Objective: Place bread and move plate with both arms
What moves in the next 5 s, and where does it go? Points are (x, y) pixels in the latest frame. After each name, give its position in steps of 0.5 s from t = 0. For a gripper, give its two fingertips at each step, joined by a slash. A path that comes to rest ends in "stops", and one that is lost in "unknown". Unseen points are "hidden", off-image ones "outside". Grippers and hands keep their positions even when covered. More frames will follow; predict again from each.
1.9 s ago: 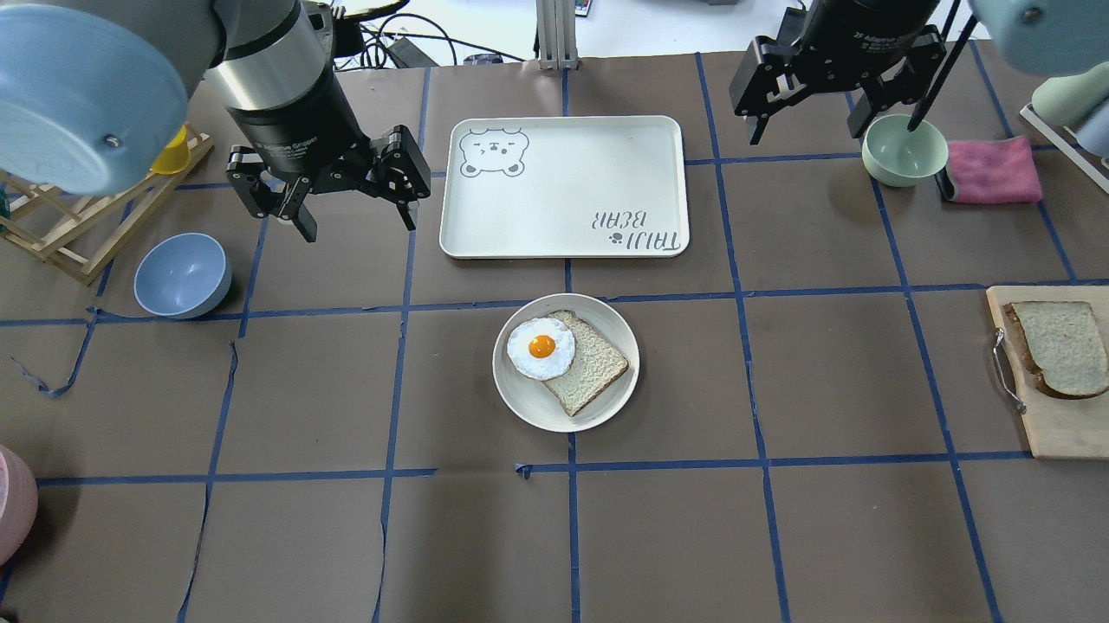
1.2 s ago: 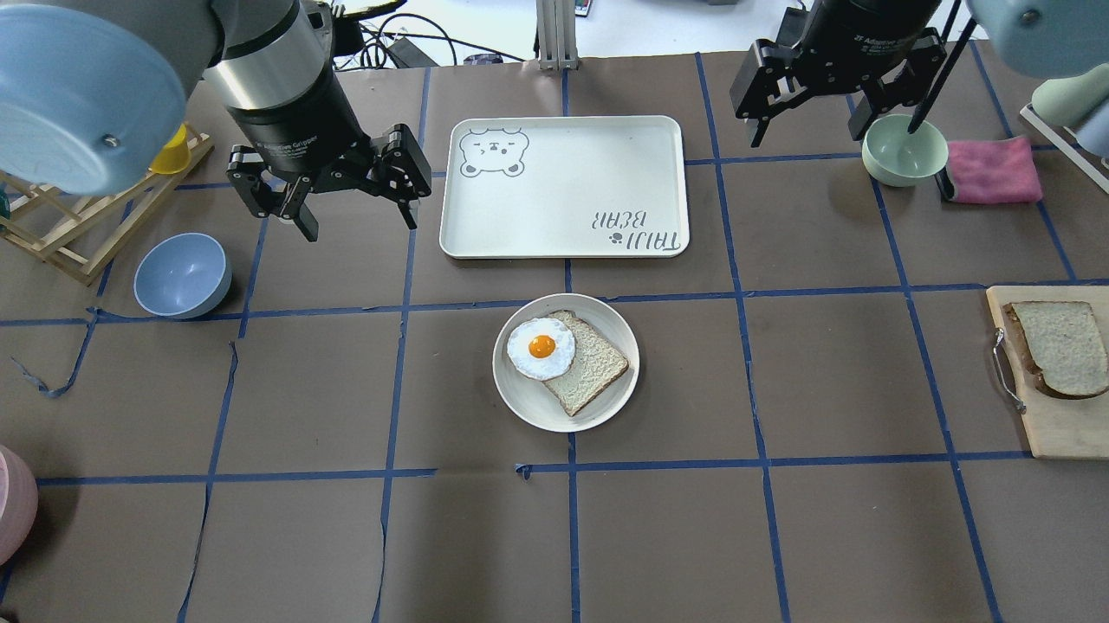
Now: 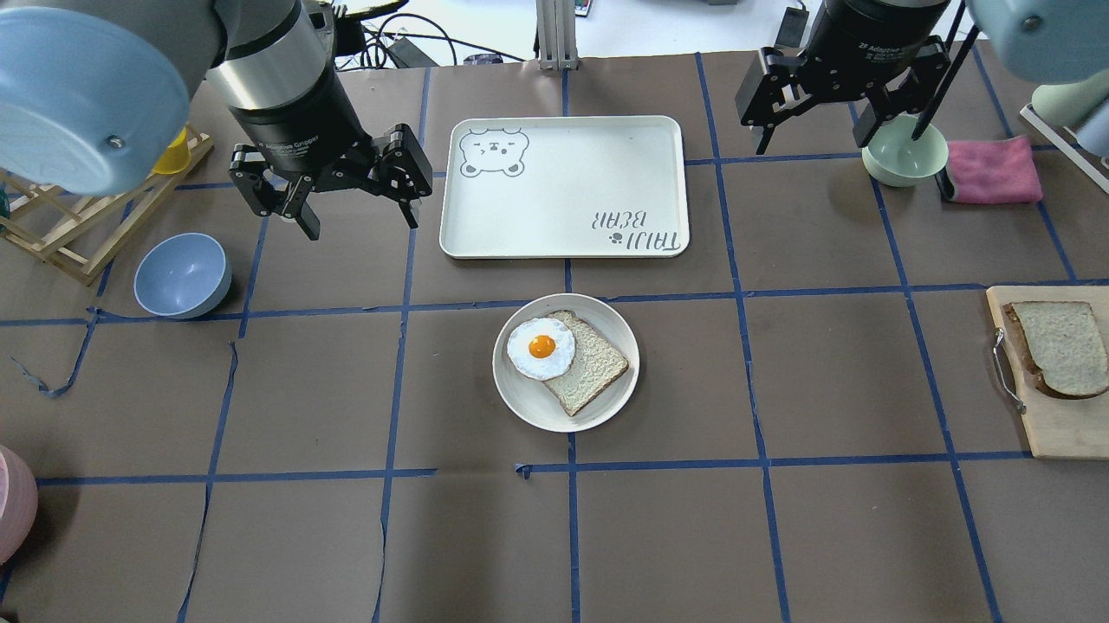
bread slice with dark crust: (1059, 348) (1059, 348) (1059, 348) (1059, 348) (1059, 348) (1059, 348) (1059, 348) (1059, 348) (1062, 350) (1071, 347) (1082, 335)
robot's right gripper: (760, 147)/(853, 140) (762, 142)/(856, 136) (767, 146)/(861, 139) (810, 165)/(907, 150) (934, 191)/(1026, 177) (1023, 295)/(1106, 294) (1016, 328)/(1091, 325) (1012, 338)/(1074, 330) (1029, 355)/(1058, 351) (1046, 353)/(1051, 352) (1061, 339)/(1066, 338)

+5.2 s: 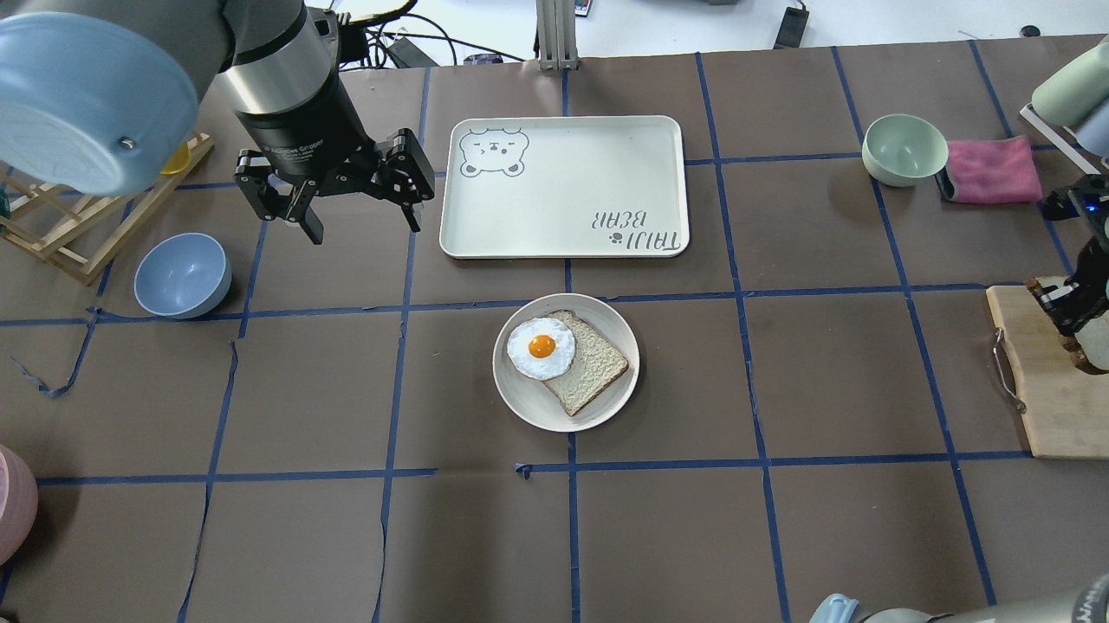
bread slice with dark crust: (1086, 325) (1058, 279) (871, 262) (669, 316) (575, 341) (567, 355) stops
robot's left gripper: (325, 238)/(414, 227) (324, 239)/(414, 228) (324, 239)/(414, 228) (324, 240)/(414, 229) (326, 244)/(415, 233) (327, 243)/(416, 233) (329, 243)/(417, 234) (332, 246)/(418, 234) (377, 299)/(447, 283) (435, 358)/(491, 334) (469, 389)/(519, 365)
robot's right gripper: (1063, 325)/(1068, 324) (1046, 280)/(1050, 279) (854, 254)/(858, 253) (643, 302)/(647, 302) (547, 326)/(551, 327) (541, 344)/(544, 345) (540, 343)/(546, 344) (543, 268)/(602, 272) (680, 150)/(761, 141) (785, 133)/(878, 120) (790, 137)/(883, 123)

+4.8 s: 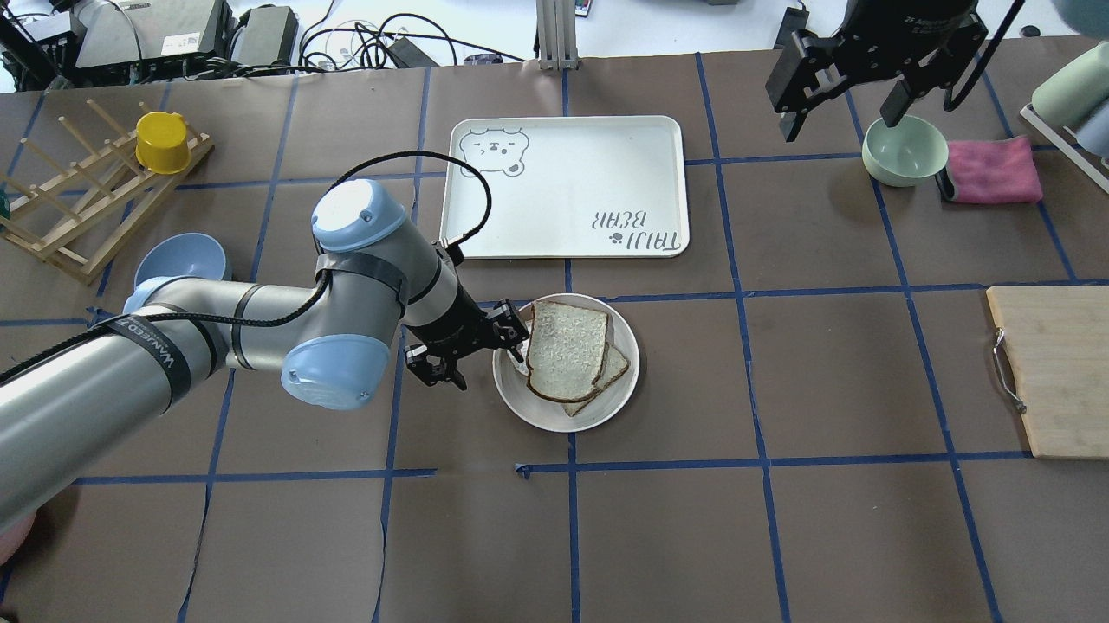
bread slice with dark crust: (567, 351) (567, 351) (567, 351) (574, 344) (574, 294) (554, 228) (552, 196) (552, 183) stops
round white plate: (565, 362) (565, 362) (565, 362) (572, 356) (570, 304) (553, 232) (554, 197) (554, 183) stops
pale bread slice: (579, 362) (579, 362) (579, 362) (584, 357) (584, 304) (566, 232) (564, 197) (563, 183) stops
fried egg: (541, 348) (541, 348) (541, 348) (548, 341) (546, 289) (529, 223) (530, 192) (529, 179) stops
robot's left gripper: (461, 381)/(513, 356) (477, 393)/(518, 373) (489, 395)/(510, 385) (501, 386)/(503, 385) (503, 338)/(506, 336) (489, 253)/(492, 252) (497, 210)/(499, 208) (487, 216)/(509, 198) (433, 222)/(492, 190) (320, 243)/(407, 229) (274, 224)/(369, 219)
robot's right gripper: (789, 134)/(882, 121) (792, 145)/(885, 131) (774, 155)/(867, 139) (770, 166)/(861, 149) stops

